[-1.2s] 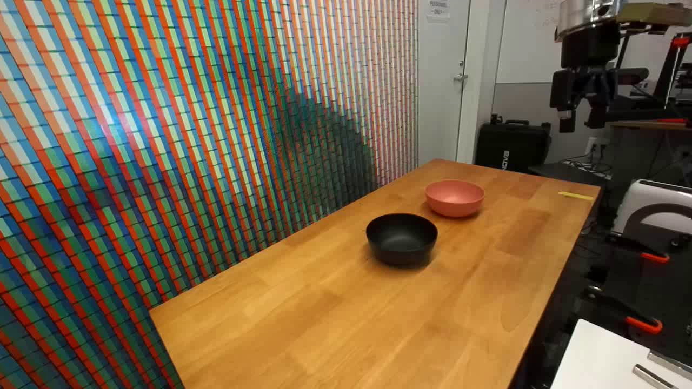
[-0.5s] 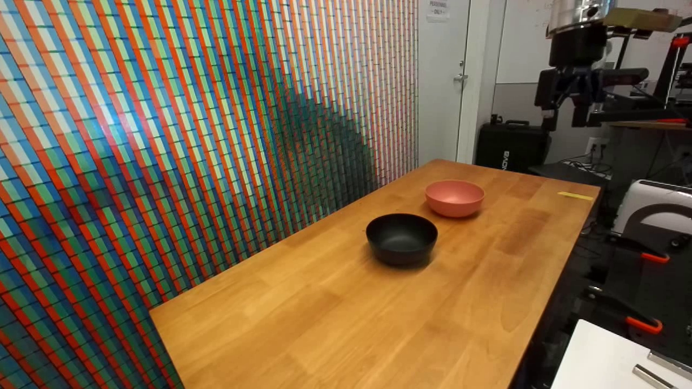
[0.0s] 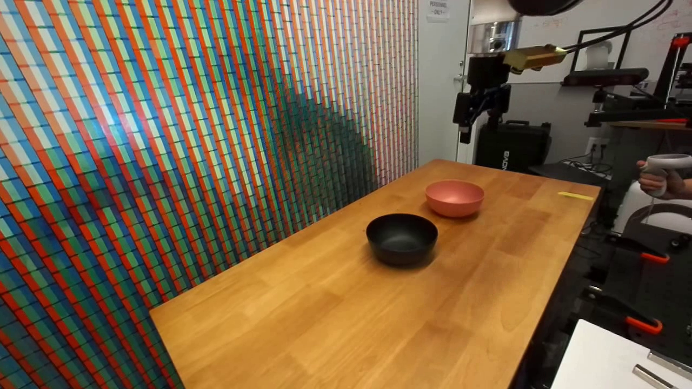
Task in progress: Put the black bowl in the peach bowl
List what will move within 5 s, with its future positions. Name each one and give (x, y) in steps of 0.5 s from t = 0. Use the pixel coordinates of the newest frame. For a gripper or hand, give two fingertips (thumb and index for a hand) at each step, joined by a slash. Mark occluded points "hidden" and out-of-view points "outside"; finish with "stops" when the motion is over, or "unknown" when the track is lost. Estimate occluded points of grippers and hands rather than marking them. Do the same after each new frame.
black bowl: (401, 239) (401, 239) (399, 238) (397, 237) (395, 233) (396, 210) (397, 187) (407, 175) (428, 174) (448, 174) (456, 185)
human hand: (655, 159)/(638, 163) (649, 196)/(628, 201) (648, 201)/(627, 206) (647, 204)/(626, 208) (648, 203)/(627, 208) (655, 181)/(637, 185) (663, 159)/(646, 162) (671, 149)/(656, 153) (680, 154)/(667, 159) (688, 158)/(679, 165) (689, 159)/(678, 166)
gripper: (490, 134)/(466, 143) (453, 173)/(433, 189) (433, 208)/(414, 226) (424, 224)/(412, 236) (415, 226)/(411, 230) (411, 214)/(409, 216) (415, 179)/(413, 180) (431, 151)/(429, 152) (470, 157)/(468, 158) (484, 163)/(482, 163) (483, 160)/(480, 161)

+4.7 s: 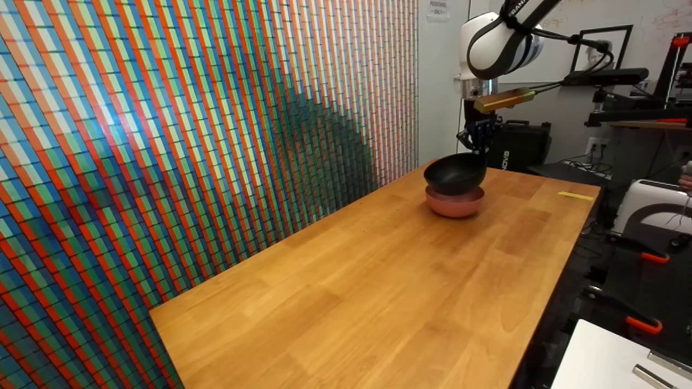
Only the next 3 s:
black bowl: (455, 174) (456, 189) stops
human hand: (691, 160)/(682, 168) (689, 158)/(675, 164) (685, 141)/(667, 145) (664, 129)/(646, 135) (666, 131)/(648, 140) (669, 134)/(650, 144) (670, 136)/(652, 147)
gripper: (482, 161)/(480, 161) (487, 159)/(477, 162) (488, 150)/(464, 157) (458, 144)/(436, 152) (443, 130)/(427, 138) (437, 112)/(423, 121) (437, 113)/(423, 121)

